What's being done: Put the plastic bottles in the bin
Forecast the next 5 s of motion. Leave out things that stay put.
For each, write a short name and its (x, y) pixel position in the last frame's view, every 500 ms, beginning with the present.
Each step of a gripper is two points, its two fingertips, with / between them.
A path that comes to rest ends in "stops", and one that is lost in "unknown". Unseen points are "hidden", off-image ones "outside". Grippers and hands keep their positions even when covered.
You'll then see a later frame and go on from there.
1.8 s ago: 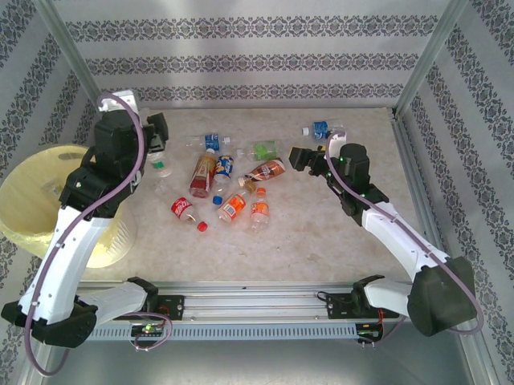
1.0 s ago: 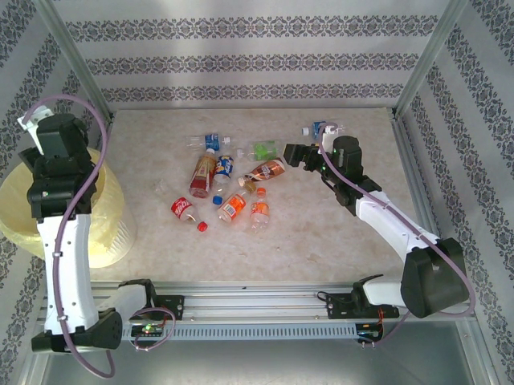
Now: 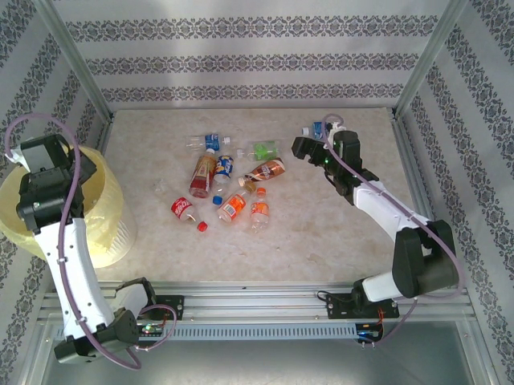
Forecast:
blue-label bottle with white cap: (324, 130) (324, 130) (324, 130) (324, 130) (324, 130) (325, 133) (325, 145) (317, 162) (295, 164) (284, 157) (275, 149)
robot's left gripper: (42, 188)/(75, 162) (124, 143)/(155, 129) (175, 143)/(202, 135) (171, 145)/(199, 136) (177, 150)/(205, 143) (178, 149)/(206, 142) (204, 152)/(228, 148) (254, 170)/(275, 174) (277, 160)/(294, 166) (278, 161)/(295, 170) (278, 157)/(290, 164)
robot's right gripper: (298, 141)/(321, 147) (319, 123)/(341, 136) (321, 110)/(338, 128) (331, 114)/(339, 135) (331, 117)/(338, 140) (333, 123)/(337, 137) (331, 132)/(336, 146) (322, 148)/(330, 158) (289, 145)/(297, 153) (282, 138)/(289, 146) (276, 131)/(287, 145)

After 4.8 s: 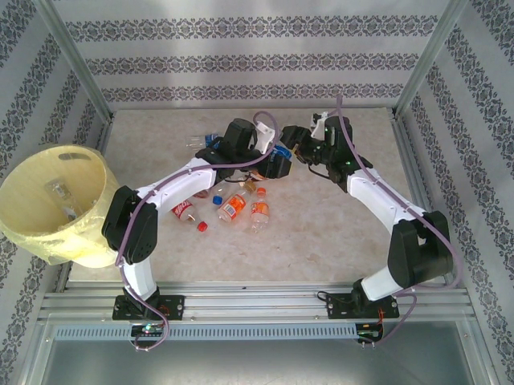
blue-label bottle with white cap: (280, 152) (266, 146) (191, 135) (111, 143) (54, 152) (22, 168) hidden (81, 199) hidden (81, 199) (81, 199)
robot's left gripper: (279, 160)/(292, 167) (264, 155)/(278, 162) (192, 146)/(213, 148) (109, 163)/(131, 155) (76, 162)/(97, 149) (38, 191)/(55, 172) (42, 197)/(63, 166) (64, 178)/(85, 149) (143, 147)/(171, 133) (184, 150)/(212, 141) (179, 156)/(207, 148)
robot's right gripper: (278, 135)/(285, 144) (289, 113)/(298, 130) (310, 102)/(325, 119) (317, 107)/(331, 122) (304, 115)/(324, 123) (297, 113)/(319, 116) (298, 113)/(323, 114) (298, 116)/(323, 121) (296, 142)/(318, 154) (276, 168)/(297, 183) (270, 164)/(283, 180)

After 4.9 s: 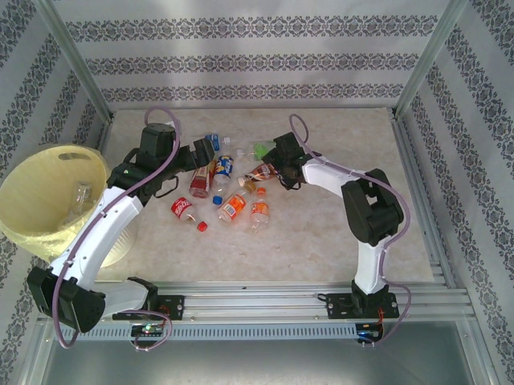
brown coffee bottle: (264, 172) (265, 172) (264, 161) (263, 150) (263, 139) (247, 134) (233, 131) (210, 120) (111, 119) (19, 152) hidden
robot's left gripper: (180, 156)/(208, 149) (184, 156)/(213, 152) (198, 156)/(225, 155) (209, 153)/(233, 154) (226, 152)/(246, 159) (234, 142)/(251, 156) (237, 148)/(245, 155) (218, 140)/(227, 144) (120, 124)/(134, 121) (38, 176)/(50, 167) (30, 221)/(51, 197)
robot's right gripper: (269, 161)/(283, 179) (272, 162)/(280, 174) (279, 152)/(286, 164) (284, 135)/(292, 144) (267, 125)/(277, 128) (244, 119)/(253, 119) (235, 122)/(243, 120) (234, 117)/(254, 113) (274, 109)/(299, 111) (275, 108)/(298, 111) (272, 105)/(294, 108)

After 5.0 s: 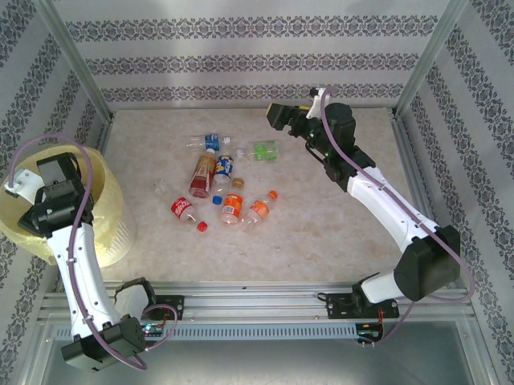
red-label cola bottle: (179, 205) (179, 205) (179, 205) (179, 205) (179, 205) (180, 203) (180, 178) (144, 154) (104, 142) (53, 181) hidden
robot's left gripper: (30, 221)/(51, 197) (52, 193)/(82, 164) (148, 150)/(182, 139) (163, 176)/(189, 161) (156, 195)/(175, 178) (163, 200)/(175, 188) (164, 171)/(175, 163) (136, 107)/(154, 103) (80, 95)/(104, 94) (13, 148)/(32, 139) outside/(2, 171)
robot's right gripper: (272, 105)/(294, 108) (278, 103)/(300, 111) (286, 114)/(307, 123) (294, 131)/(316, 140) (295, 134)/(318, 142) (297, 135)/(320, 143) (300, 132)/(324, 140) (296, 131)/(319, 140) (294, 128)/(316, 137) (292, 126)/(314, 135) (291, 125)/(313, 134)

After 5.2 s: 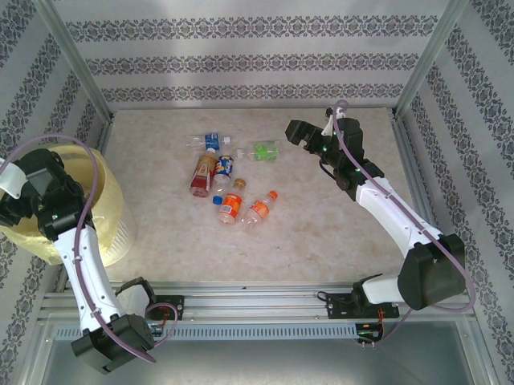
orange-label bottle with orange cap: (258, 211) (258, 211) (258, 211) (258, 211) (256, 210) (252, 207) (251, 206) (251, 205) (252, 205) (253, 201) (245, 179)
robot's left gripper: outside/(2, 178) (2, 197)/(21, 161) (91, 152)/(117, 129) (158, 137)/(182, 126) (163, 137)/(186, 127) (176, 141)/(198, 132) (216, 167)/(240, 170) (245, 193)/(265, 206) (246, 200)/(261, 210) (247, 205)/(259, 213) (249, 180)/(262, 187)
robot's right gripper: (291, 125)/(313, 134) (290, 125)/(311, 134) (282, 156)/(303, 171) (267, 183)/(286, 201) (261, 193)/(276, 209) (259, 192)/(267, 202) (268, 178)/(276, 188) (296, 168)/(311, 190) (315, 166)/(331, 188) (318, 166)/(336, 186) (307, 151)/(328, 165)

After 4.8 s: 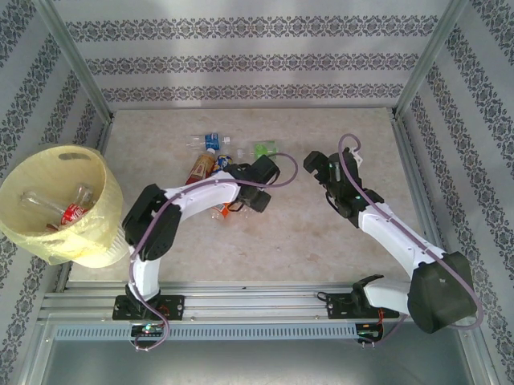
orange-label bottle with orange cap: (253, 195) (234, 154) (178, 123) (92, 128) (81, 155) (91, 185) hidden hidden (94, 192) stops
robot's left gripper: (249, 196)/(261, 203) (232, 161)/(245, 165) (178, 131)/(194, 132) (93, 135)/(110, 128) (53, 176)/(69, 162) (66, 179)/(90, 154) (112, 153)/(144, 137) (183, 147)/(215, 147) (221, 176)/(243, 180) (222, 196)/(239, 200) (223, 199)/(240, 203)
robot's right gripper: (313, 158)/(333, 175) (297, 145)/(319, 151) (273, 156)/(295, 148) (267, 153)/(290, 143) (267, 152)/(291, 143) (272, 148)/(297, 142) (282, 146)/(306, 147) (291, 149)/(316, 154) (297, 150)/(322, 158) stops

